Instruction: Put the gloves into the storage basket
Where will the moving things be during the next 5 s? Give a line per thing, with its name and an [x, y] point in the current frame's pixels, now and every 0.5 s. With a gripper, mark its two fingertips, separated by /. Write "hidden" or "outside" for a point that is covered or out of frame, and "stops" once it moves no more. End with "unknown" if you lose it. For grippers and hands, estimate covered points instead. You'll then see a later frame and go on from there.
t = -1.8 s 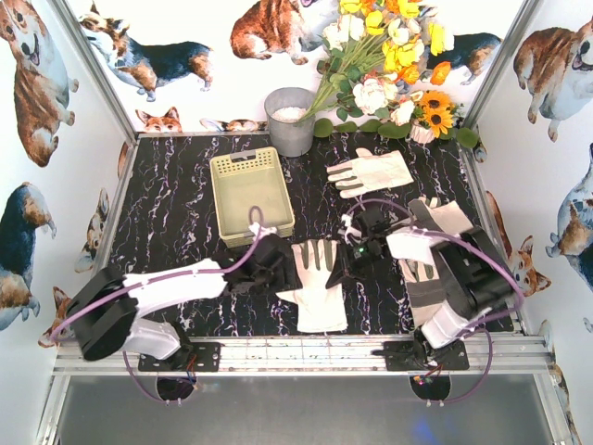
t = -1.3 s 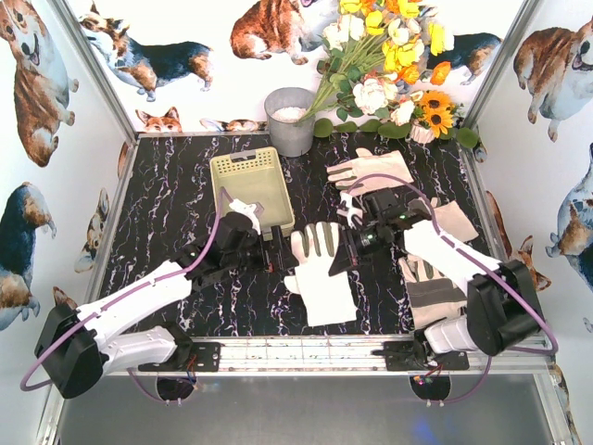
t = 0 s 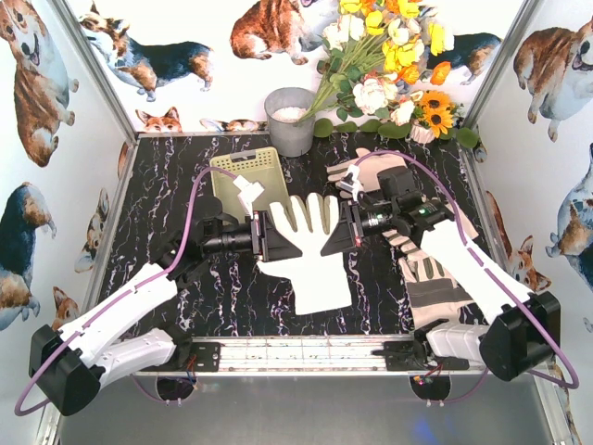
white glove with olive finger sides: [309, 255] [298, 238] [264, 205] [250, 189] [255, 192] [257, 197] stops
robot's left gripper: [299, 253]/[302, 254] [289, 237]/[289, 237] [256, 204]/[256, 204] [240, 183]/[240, 183] [248, 191]/[248, 191] [247, 199]/[247, 199] [247, 203]/[247, 203] [253, 201]/[253, 201] [245, 198]/[256, 196] [233, 185]/[246, 183] [243, 194]/[246, 193]
robot's right gripper: [321, 253]/[321, 253] [310, 239]/[311, 239] [277, 208]/[277, 208] [258, 186]/[258, 186] [266, 194]/[266, 194] [264, 194]/[275, 193] [266, 170]/[286, 169] [286, 179]/[305, 181] [288, 181]/[307, 183] [301, 179]/[321, 181] [306, 185]/[325, 189]

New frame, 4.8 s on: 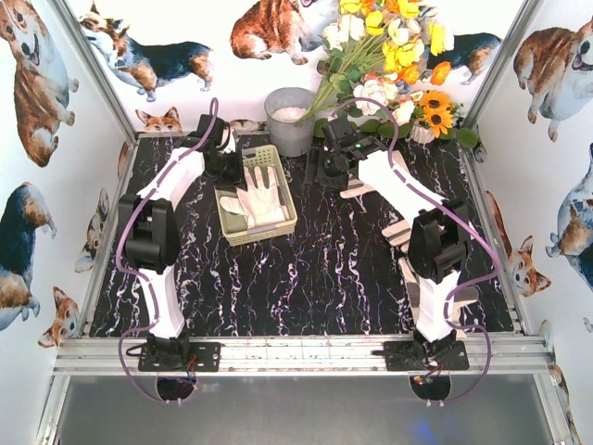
work glove with grey band: [432, 230] [432, 230] [432, 230] [432, 230] [432, 230] [432, 230] [432, 230] [431, 228] [413, 231] [381, 221] [368, 214]
robot's left gripper: [240, 190]/[247, 188] [244, 201]/[247, 200] [247, 206]/[250, 206] [248, 201]/[258, 199] [225, 171]/[246, 166] [211, 186]/[234, 180] [201, 189]/[225, 183] [199, 199]/[223, 192] [249, 202]/[275, 198] [317, 229]/[342, 233] [326, 230]/[353, 235]
robot's right gripper: [305, 185]/[324, 189] [310, 183]/[329, 187] [323, 188]/[342, 193] [344, 188]/[365, 193] [406, 203]/[428, 215] [418, 200]/[433, 217] [410, 199]/[423, 215] [414, 213]/[414, 214] [402, 216]/[403, 216] [378, 205]/[378, 205] [371, 195]/[371, 195]

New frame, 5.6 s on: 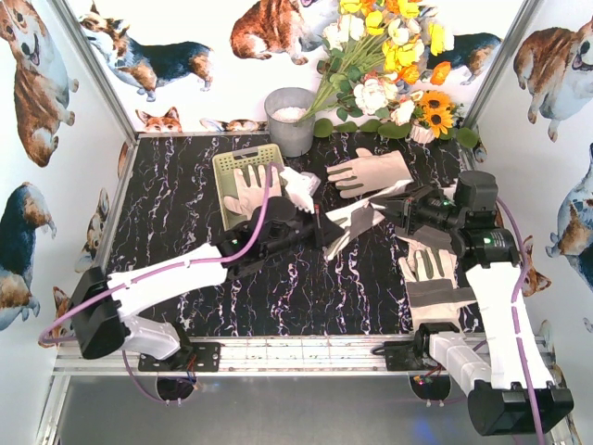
work glove with grey band: [364, 218] [337, 239] [316, 258] [313, 269] [318, 278] [318, 280] [318, 282] [320, 272] [339, 275] [349, 283] [350, 289]
robot's left gripper: [345, 230]/[345, 230] [326, 252]/[326, 252] [304, 268]/[304, 268] [299, 274]/[299, 274] [304, 283]/[304, 283] [308, 287]/[308, 287] [310, 287]/[310, 287] [284, 237]/[311, 249] [288, 240]/[316, 241] [316, 273]/[337, 273] [324, 288]/[339, 288]
robot's right gripper: [370, 201]/[370, 202] [365, 218]/[375, 228] [356, 245]/[372, 231] [348, 291]/[352, 257] [339, 285]/[342, 248] [334, 285]/[334, 257] [331, 273]/[331, 271] [331, 270]/[331, 270] [344, 263]/[344, 263] [363, 278]/[363, 279] [364, 290]/[364, 290]

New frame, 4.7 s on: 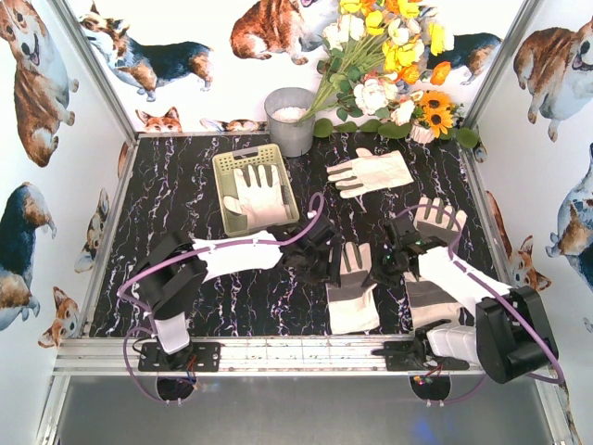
work glove with grey band: [372, 172] [372, 172] [372, 172] [372, 172] [372, 172] [372, 172] [372, 172] [372, 175] [372, 183] [366, 196] [341, 210]
robot's left gripper: [321, 284]/[339, 285] [325, 287]/[341, 288] [326, 288]/[342, 288] [320, 263]/[345, 264] [258, 210]/[284, 204] [214, 210]/[241, 203] [203, 211]/[230, 204] [202, 212]/[229, 205] [199, 210]/[227, 202] [209, 212]/[236, 208] [249, 205]/[274, 209]
robot's right gripper: [364, 285]/[365, 285] [361, 290]/[361, 291] [358, 287]/[362, 290] [365, 267]/[382, 275] [360, 228]/[384, 227] [338, 195]/[360, 189] [331, 191]/[347, 184] [336, 185]/[341, 182] [343, 199]/[343, 198] [353, 194]/[354, 194] [339, 196]/[339, 195]

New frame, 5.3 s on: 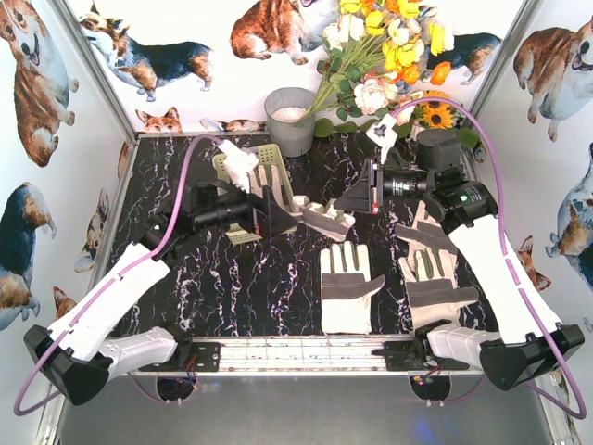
work glove with grey band: [323, 218] [329, 228] [322, 238] [315, 240] [313, 247] [299, 270] [294, 281] [291, 301] [288, 298] [295, 288] [297, 288]
robot's left gripper: [276, 209]/[297, 220] [305, 223]/[319, 239] [311, 234]/[311, 234] [311, 238]/[311, 238] [303, 249]/[303, 249] [287, 272]/[287, 272] [280, 273]/[280, 273] [275, 289]/[275, 289] [271, 282]/[271, 282] [260, 265]/[273, 266] [248, 280]/[270, 276]
robot's right gripper: [334, 203]/[334, 203] [330, 206]/[330, 206] [328, 211]/[328, 211] [328, 227]/[331, 224] [330, 237]/[330, 237] [307, 266]/[307, 266] [298, 268]/[299, 269] [297, 283]/[298, 284] [291, 275]/[292, 276] [289, 255]/[295, 256] [313, 231]/[328, 232]

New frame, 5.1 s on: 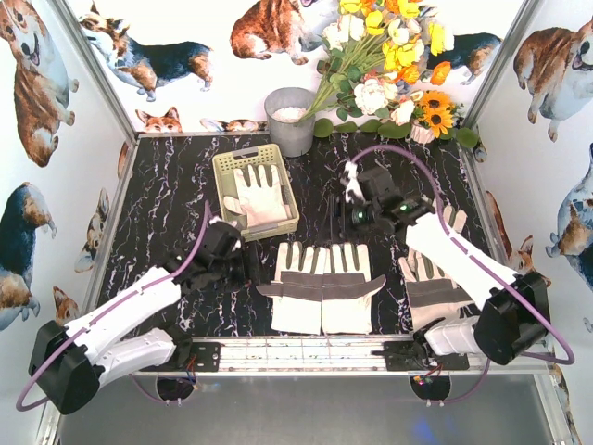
work glove with grey band: [297, 288] [297, 288] [296, 288] [292, 285] [294, 278] [309, 270] [324, 271] [327, 270] [334, 273] [341, 277] [347, 283]
robot's left gripper: [248, 286]/[270, 281] [256, 296]/[270, 288] [264, 290]/[274, 284] [267, 281]/[267, 281] [275, 260]/[275, 260] [300, 247]/[300, 247] [314, 244]/[314, 244] [315, 243]/[315, 243] [298, 241]/[313, 231] [298, 261]/[314, 254] [315, 273]/[328, 270]
robot's right gripper: [316, 239]/[330, 239] [315, 281]/[319, 282] [313, 283]/[316, 283] [307, 276]/[310, 277] [303, 247]/[324, 243] [313, 264]/[335, 257] [307, 266]/[327, 258] [314, 257]/[316, 256] [326, 247]/[326, 247] [350, 274]/[350, 274] [366, 288]/[366, 288]

